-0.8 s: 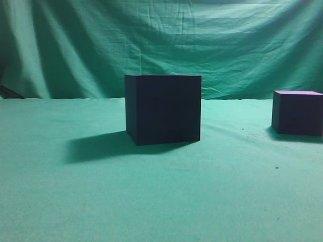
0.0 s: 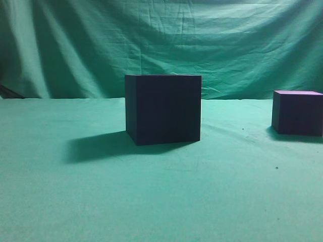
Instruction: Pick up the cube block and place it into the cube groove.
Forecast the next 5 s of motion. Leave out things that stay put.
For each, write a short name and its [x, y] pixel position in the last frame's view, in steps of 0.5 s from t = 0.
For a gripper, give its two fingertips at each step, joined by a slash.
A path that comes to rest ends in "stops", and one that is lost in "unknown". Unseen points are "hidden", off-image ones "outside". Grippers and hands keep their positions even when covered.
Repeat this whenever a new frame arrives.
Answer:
small purple cube: [298, 112] [298, 112] [298, 112] [298, 112] [298, 112] [298, 112] [293, 99] [241, 49] [182, 32] [159, 50] hidden
robot gripper: outside outside outside outside outside [271, 99]/[322, 97] [269, 90]/[317, 88] [222, 44]/[266, 42] [162, 26]/[206, 25] [136, 42]/[184, 42] [135, 41]/[187, 42]

